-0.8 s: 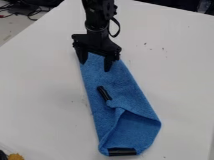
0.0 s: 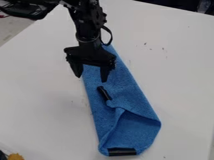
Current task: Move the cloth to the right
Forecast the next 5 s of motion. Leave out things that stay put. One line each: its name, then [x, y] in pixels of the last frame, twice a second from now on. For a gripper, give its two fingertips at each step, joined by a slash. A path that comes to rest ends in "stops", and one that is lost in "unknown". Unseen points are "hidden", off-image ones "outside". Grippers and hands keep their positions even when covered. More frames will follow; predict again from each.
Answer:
blue cloth: [116, 101] [116, 101] [116, 101] [116, 101] [116, 101] [117, 101] [117, 101] [117, 100] [117, 99] [118, 98] [123, 91]
black robot gripper: [79, 77]/[104, 82] [87, 85]/[113, 91] [91, 94]/[117, 99] [92, 99]/[117, 103] [94, 99]/[117, 102] [96, 99]/[117, 102] [99, 98]/[117, 101] [101, 96]/[116, 100] [104, 95]/[115, 98] [109, 91]/[116, 94] [123, 75]/[128, 77]

